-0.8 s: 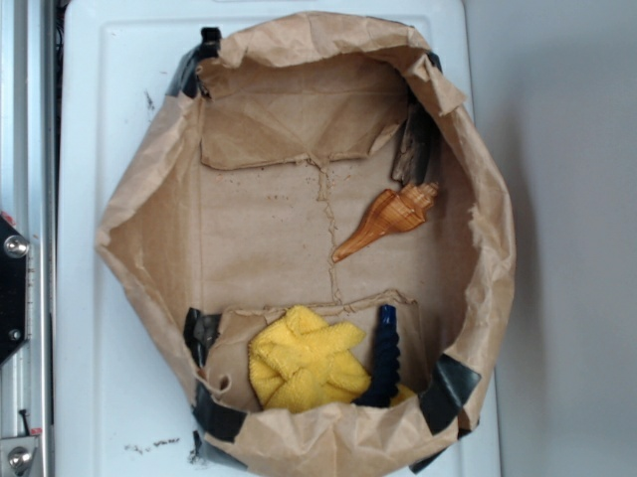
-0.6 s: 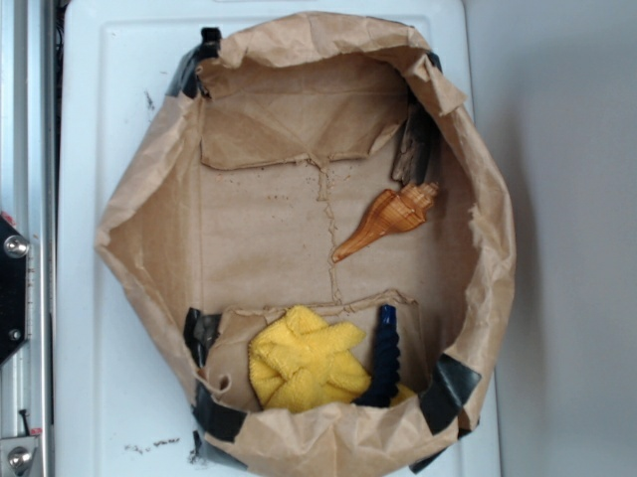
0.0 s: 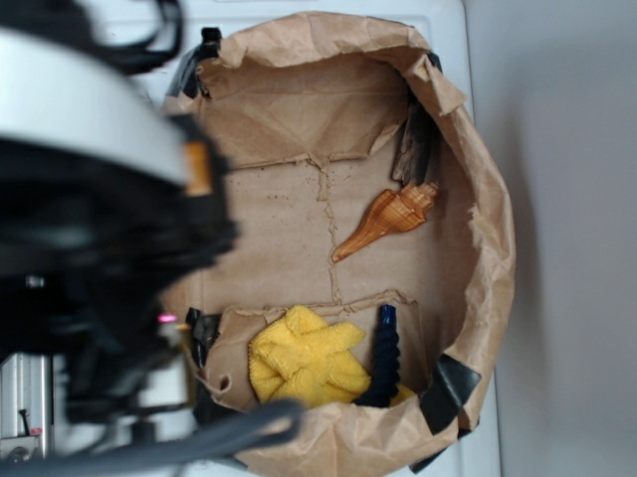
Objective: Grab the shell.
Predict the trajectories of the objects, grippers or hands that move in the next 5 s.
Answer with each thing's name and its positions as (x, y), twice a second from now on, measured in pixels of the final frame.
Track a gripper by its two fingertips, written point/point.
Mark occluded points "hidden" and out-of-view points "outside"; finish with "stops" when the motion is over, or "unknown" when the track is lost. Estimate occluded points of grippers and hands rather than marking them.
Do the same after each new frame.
orange spiral shell: (390, 217) (390, 217) (390, 217) hidden (390, 217) (390, 217) (390, 217) (392, 217) (399, 225) (390, 246) (386, 228)
black robot gripper: (164, 358)/(169, 248) (299, 329)/(300, 224) (328, 320)/(326, 215) (352, 311)/(339, 210) (372, 280)/(350, 186) (391, 257)/(363, 176) (412, 241)/(378, 179) (406, 241)/(388, 194) (405, 246)/(391, 205) (391, 268)/(380, 226) (382, 253)/(374, 207)

